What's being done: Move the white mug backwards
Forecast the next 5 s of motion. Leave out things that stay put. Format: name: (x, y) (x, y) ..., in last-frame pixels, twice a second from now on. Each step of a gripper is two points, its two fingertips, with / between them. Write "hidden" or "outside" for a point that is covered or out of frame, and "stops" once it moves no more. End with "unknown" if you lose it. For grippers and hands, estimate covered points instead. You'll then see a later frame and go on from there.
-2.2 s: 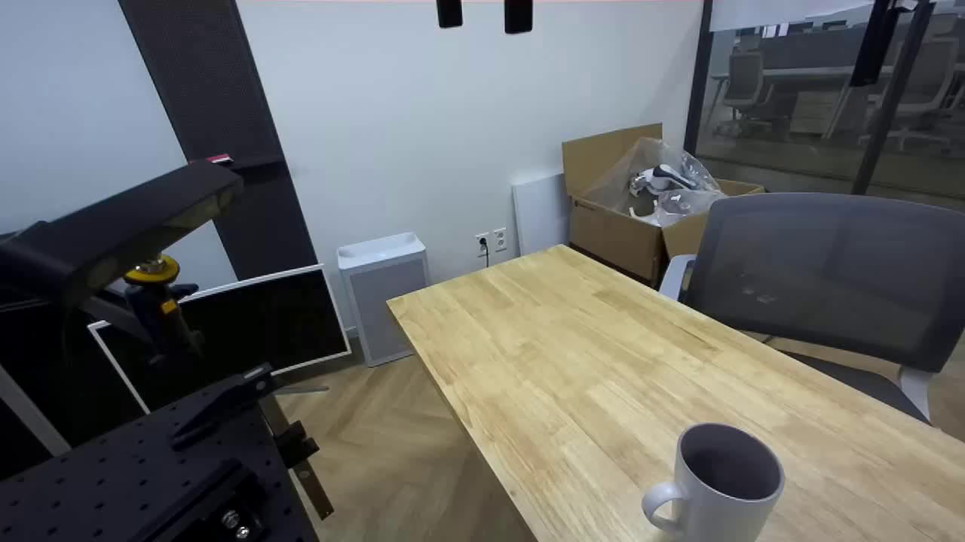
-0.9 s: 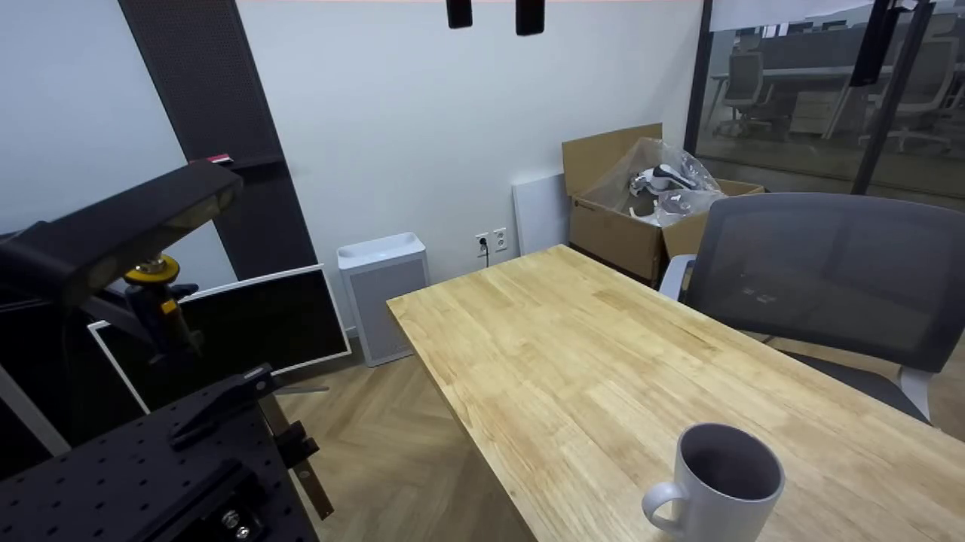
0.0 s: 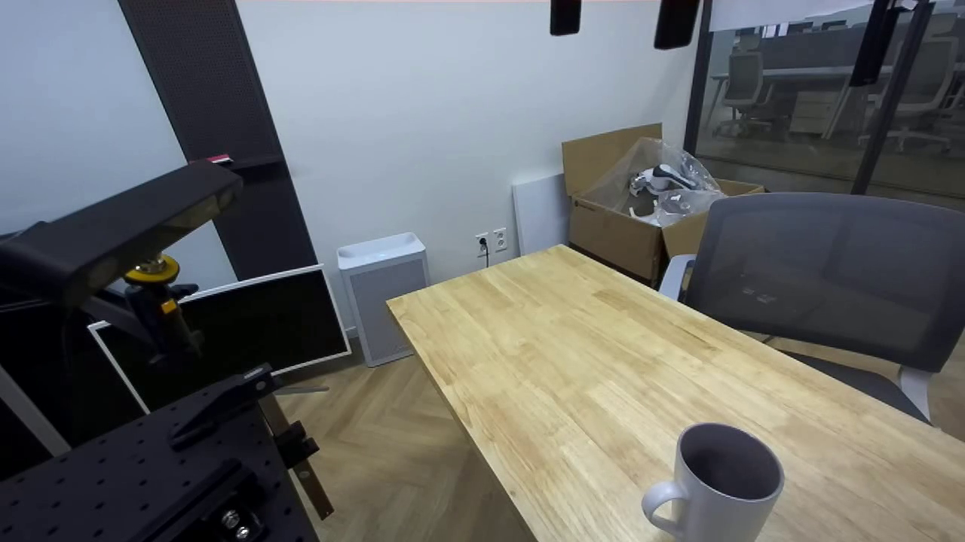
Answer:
black robot gripper: (564, 33)/(671, 47) (670, 20)/(845, 35) (722, 93)/(899, 131) (771, 171)/(944, 235) (797, 233)/(963, 315) (803, 281)/(963, 374) (810, 329)/(963, 433) (800, 356)/(948, 463) (780, 369)/(921, 473) (759, 382)/(893, 484) (749, 400)/(877, 500)

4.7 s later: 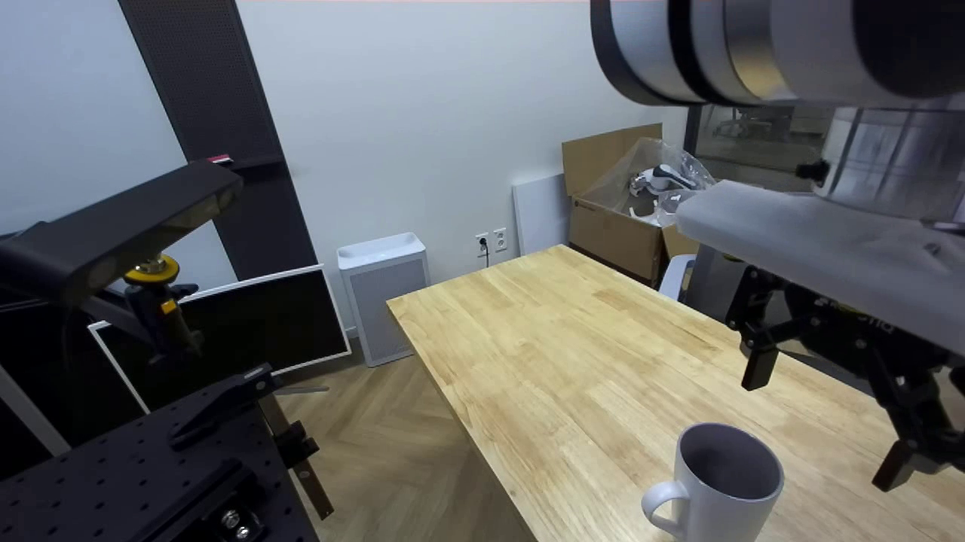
black robot gripper: (752, 387)/(884, 488) (748, 406)/(873, 506) (743, 427)/(861, 520) (738, 448)/(847, 533) (732, 461)/(832, 540) (722, 452)/(815, 537) (711, 442)/(797, 533) (707, 460)/(788, 539) (700, 478)/(770, 540) (701, 491)/(754, 539) (714, 502)/(749, 534)

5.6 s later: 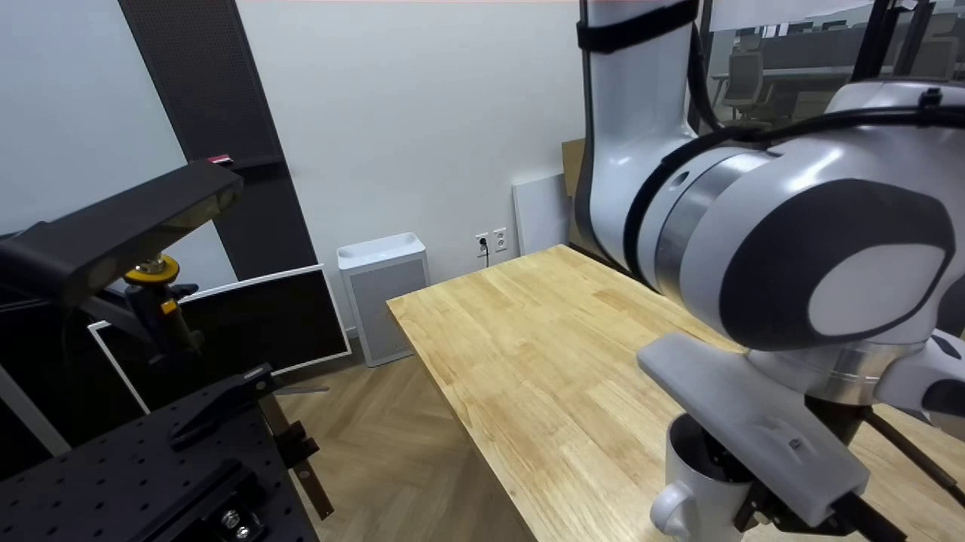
white mug: (707, 488) (721, 440) (730, 417) (746, 410) (764, 407) (784, 409) (814, 391) (811, 389) (807, 400) (806, 407) (810, 408)
black robot gripper: (730, 515)/(742, 527) (748, 467)/(757, 478) (757, 444)/(768, 453) (772, 435)/(783, 444) (790, 431)/(800, 440) (810, 432)/(820, 440) (841, 413)/(852, 420) (839, 408)/(849, 416) (832, 420)/(842, 427) (830, 426)/(839, 434) (827, 421)/(850, 436)

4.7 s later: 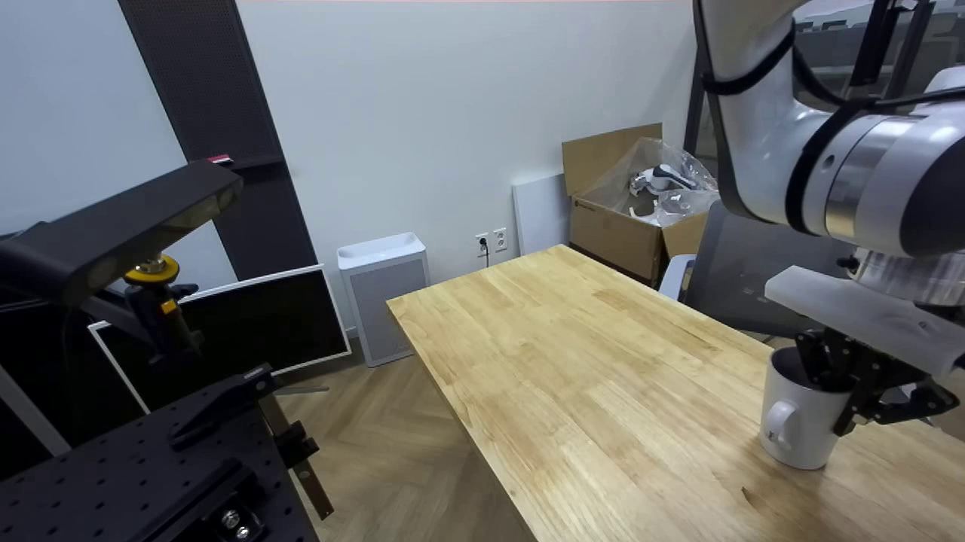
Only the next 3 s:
black robot gripper: (831, 428)/(840, 435) (824, 415)/(858, 437) (816, 390)/(891, 437) (824, 362)/(924, 419) (843, 331)/(952, 388) (847, 315)/(961, 368) (844, 315)/(959, 367)

